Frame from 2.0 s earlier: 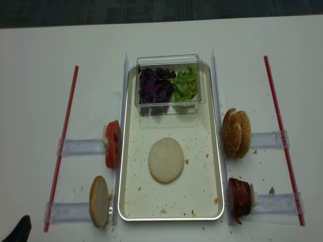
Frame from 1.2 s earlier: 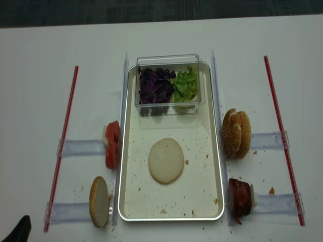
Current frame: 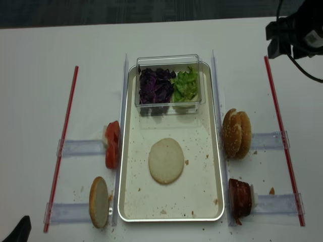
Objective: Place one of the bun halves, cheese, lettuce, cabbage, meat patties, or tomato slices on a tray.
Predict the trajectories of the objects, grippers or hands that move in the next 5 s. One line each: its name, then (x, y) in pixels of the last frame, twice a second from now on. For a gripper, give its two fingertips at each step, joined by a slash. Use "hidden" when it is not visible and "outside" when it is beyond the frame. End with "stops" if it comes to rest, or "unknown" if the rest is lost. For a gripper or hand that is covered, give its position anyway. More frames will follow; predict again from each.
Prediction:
right gripper: (270, 58)/(294, 59) (254, 57)/(275, 58) (248, 58)/(269, 58) (233, 65)/(253, 63) (207, 75)/(226, 70) (181, 86)/(199, 78) (174, 85)/(191, 78) (175, 95)/(191, 87) (179, 97)/(192, 89) (181, 96)/(190, 91) (183, 95)/(188, 93)

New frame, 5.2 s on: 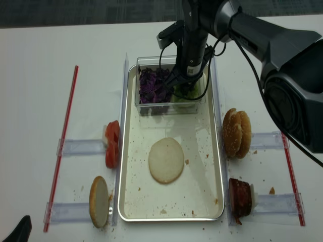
green lettuce leaf: (184, 91) (183, 87) (182, 82) (180, 75) (178, 69) (170, 94) (163, 130) (170, 161) (167, 167) (169, 165) (170, 163)
right gripper: (184, 95)/(187, 93) (182, 85)/(185, 83) (181, 75)/(183, 74) (177, 67)/(180, 66) (173, 60)/(176, 59) (165, 88)/(167, 87) (157, 127)/(160, 126) (164, 161)/(166, 159) (161, 168)/(163, 167) (163, 164)/(165, 163) (164, 161)/(167, 160)

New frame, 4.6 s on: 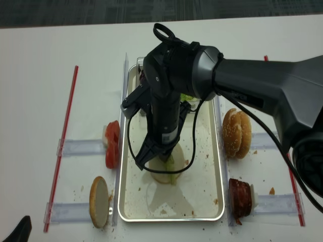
green lettuce leaf: (170, 164) (170, 163) (169, 163) (168, 162) (168, 162) (168, 161) (169, 160) (170, 160) (170, 158) (168, 157) (167, 155)
right gripper: (164, 162)/(167, 161) (165, 161)/(167, 159) (164, 162)/(167, 160) (159, 166)/(173, 153) (159, 167)/(179, 144) (162, 167)/(182, 141) (164, 166)/(184, 140) (167, 166)/(187, 139) (165, 151)/(186, 125) (162, 129)/(183, 106) (158, 108)/(180, 87)

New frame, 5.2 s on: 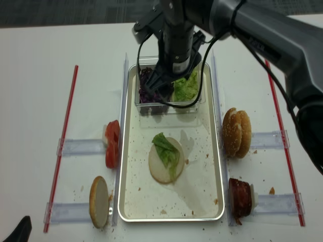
right gripper: (167, 101)/(188, 80) (211, 66)/(237, 53) (250, 50)/(278, 43) (259, 48)/(287, 42) (271, 48)/(302, 42) (279, 48)/(313, 41) outside outside outside outside outside

